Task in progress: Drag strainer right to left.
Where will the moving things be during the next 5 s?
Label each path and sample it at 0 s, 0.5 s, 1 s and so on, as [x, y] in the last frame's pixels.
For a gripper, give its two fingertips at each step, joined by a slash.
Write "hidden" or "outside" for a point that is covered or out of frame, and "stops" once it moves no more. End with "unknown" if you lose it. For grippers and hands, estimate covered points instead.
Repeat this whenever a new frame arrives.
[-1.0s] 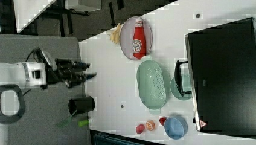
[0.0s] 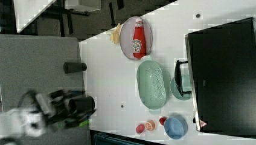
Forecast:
green oval strainer: [152, 85] [152, 85] [152, 85] [149, 87] [146, 89] [140, 90] [133, 91] [126, 90] [120, 88] [114, 87] [109, 87]
black robot gripper: [85, 93]/[96, 110] [122, 85]/[130, 101] [144, 75]/[147, 91] [144, 77]/[147, 92] [144, 80]/[146, 95] [137, 80]/[139, 95] [129, 81]/[131, 95] [122, 79]/[123, 93] [115, 77]/[116, 90] [111, 78]/[112, 91] [108, 79]/[109, 92]

